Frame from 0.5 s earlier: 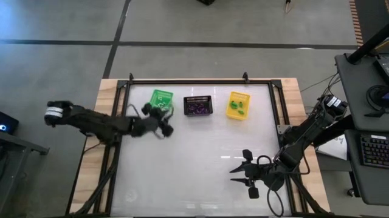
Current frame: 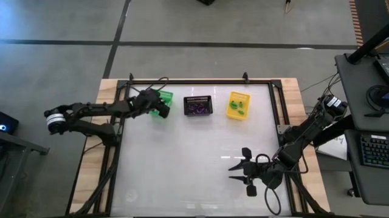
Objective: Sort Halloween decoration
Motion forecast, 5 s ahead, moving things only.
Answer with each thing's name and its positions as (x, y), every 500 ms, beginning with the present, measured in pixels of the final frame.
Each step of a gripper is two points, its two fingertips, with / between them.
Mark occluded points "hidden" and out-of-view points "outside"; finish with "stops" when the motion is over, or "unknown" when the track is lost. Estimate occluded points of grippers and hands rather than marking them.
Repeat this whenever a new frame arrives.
robot's left gripper: (162, 99)/(165, 101) (164, 100)/(169, 106) (159, 118)/(159, 124) (152, 125)/(152, 126) (153, 129)/(153, 130) (154, 130)/(154, 130) (156, 130)/(156, 130) stops
robot's right gripper: (229, 176)/(229, 171) (226, 169)/(226, 164) (220, 146)/(219, 140) (235, 134)/(235, 129) (246, 126)/(246, 121) (248, 123)/(249, 119) (245, 124)/(246, 119) stops

